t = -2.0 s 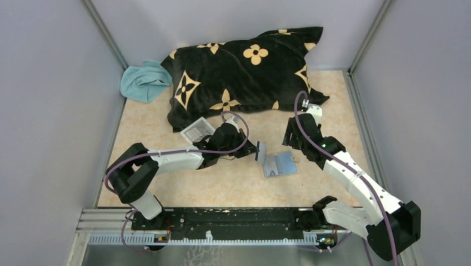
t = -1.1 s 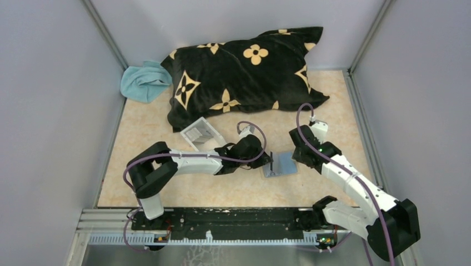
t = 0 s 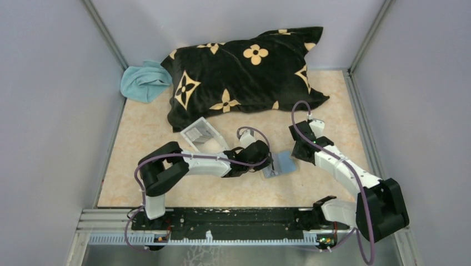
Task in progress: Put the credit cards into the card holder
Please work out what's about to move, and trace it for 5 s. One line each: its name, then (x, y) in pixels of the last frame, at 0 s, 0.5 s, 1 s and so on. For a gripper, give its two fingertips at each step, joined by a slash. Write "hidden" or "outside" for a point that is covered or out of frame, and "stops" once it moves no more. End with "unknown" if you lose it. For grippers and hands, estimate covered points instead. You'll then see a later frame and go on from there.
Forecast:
grey card with black stripe: (275, 164) (276, 164) (277, 164) (278, 164) (277, 165) (277, 166) (279, 166) (281, 166) (284, 167) (284, 169) (278, 173)
blue-grey card holder: (280, 164) (280, 164) (280, 165) (280, 165) (279, 166) (279, 166) (280, 167) (280, 168) (281, 169) (280, 170) (272, 172)
robot's left gripper: (272, 160)/(272, 160) (271, 161)/(271, 161) (273, 163)/(273, 163) (273, 165)/(273, 165) (272, 165)/(272, 165) (273, 165)/(273, 165) (274, 165)/(274, 165) (280, 166)/(280, 166) (281, 167)/(281, 167) (278, 171)/(287, 165) (272, 175)/(284, 170)

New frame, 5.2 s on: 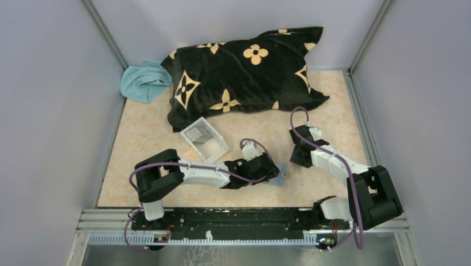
robot's left gripper: (265, 175)/(279, 170) (264, 166)/(279, 165) (259, 164)/(261, 164) (262, 170)/(262, 170) (263, 173)/(263, 173) (262, 172)/(262, 172) (265, 175)/(265, 175) (268, 176)/(268, 176) (270, 176)/(270, 176) (255, 165)/(264, 166) (235, 167)/(251, 165)
robot's right gripper: (296, 161)/(301, 163) (295, 162)/(300, 164) (297, 167)/(299, 168) (295, 173)/(295, 173) (293, 175)/(293, 175) (292, 174)/(293, 174) (291, 174)/(292, 174) (290, 174)/(290, 174) (289, 172)/(289, 172) (289, 163)/(294, 165) (281, 162)/(292, 164)

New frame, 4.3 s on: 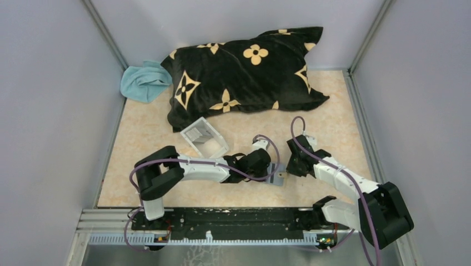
robot's left gripper: (265, 173)/(267, 174) (245, 161)/(260, 160) (229, 172)/(244, 169) (234, 172)/(248, 168) (242, 170)/(255, 168) (245, 170)/(252, 170) (247, 171)/(253, 170) (250, 172)/(255, 171) (250, 172)/(255, 171) (248, 172)/(255, 171) (239, 166)/(249, 165)
robot's right gripper: (289, 171)/(291, 171) (287, 161)/(297, 164) (275, 166)/(288, 168) (276, 173)/(289, 176) (275, 180)/(288, 185) (271, 177)/(283, 182) (273, 175)/(283, 180) (270, 168)/(281, 172) (274, 167)/(286, 172) (278, 165)/(290, 169) (274, 162)/(286, 165)

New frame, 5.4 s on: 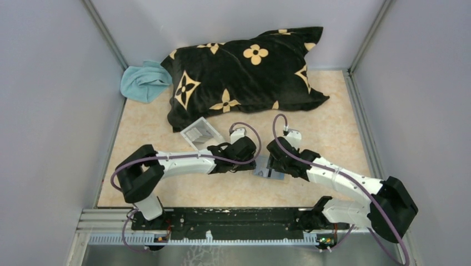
robot's left gripper: (244, 164)/(255, 163) (253, 161)/(263, 160) (253, 161)/(263, 160) (253, 162)/(263, 161) (253, 162)/(262, 162) (260, 166)/(262, 166) (265, 167)/(266, 167) (267, 169)/(268, 169) (270, 170)/(272, 170) (274, 170)/(276, 170) (268, 167)/(276, 167)
robot's right gripper: (270, 163)/(282, 165) (272, 164)/(283, 166) (279, 166)/(291, 169) (286, 170)/(298, 173) (284, 171)/(289, 172) (283, 171)/(283, 171) (289, 173)/(289, 173) (293, 173)/(293, 174) (295, 176)/(295, 176) (293, 174)/(293, 174) (292, 172)/(292, 172)

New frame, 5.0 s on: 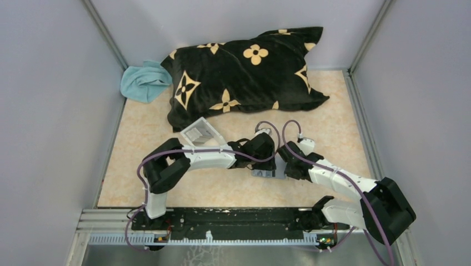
robot's left gripper: (267, 166)/(275, 167) (248, 146)/(261, 144) (202, 149)/(218, 136) (182, 165)/(192, 148) (176, 171)/(184, 154) (177, 171)/(185, 154) (180, 168)/(188, 152) (183, 165)/(191, 150) stops
robot's right gripper: (292, 172)/(292, 172) (287, 162)/(290, 163) (247, 130)/(261, 128) (208, 123)/(219, 118) (193, 133)/(203, 128) (194, 135)/(202, 130) (194, 136)/(202, 132) (195, 135)/(200, 133) (192, 133)/(197, 131) stops

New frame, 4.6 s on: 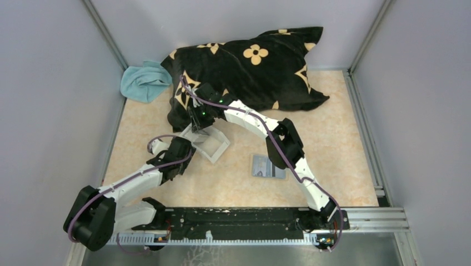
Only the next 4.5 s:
grey card with black stripe: (200, 135) (200, 134) (200, 132) (203, 128) (210, 121) (222, 124) (239, 142) (241, 148) stops
robot's left gripper: (185, 162)/(192, 148) (185, 162)/(192, 148) (185, 163)/(192, 148) (183, 163)/(192, 148) (182, 148)/(193, 134) (195, 126)/(209, 118) (225, 129)/(235, 133) (236, 142)/(240, 145) (240, 145)/(240, 146) (240, 148)/(240, 148)
robot's right gripper: (192, 132)/(196, 131) (193, 132)/(196, 131) (195, 131)/(197, 130) (200, 125)/(200, 125) (210, 118)/(211, 118) (224, 115)/(224, 115) (242, 136)/(243, 136) (249, 141)/(249, 141) stops

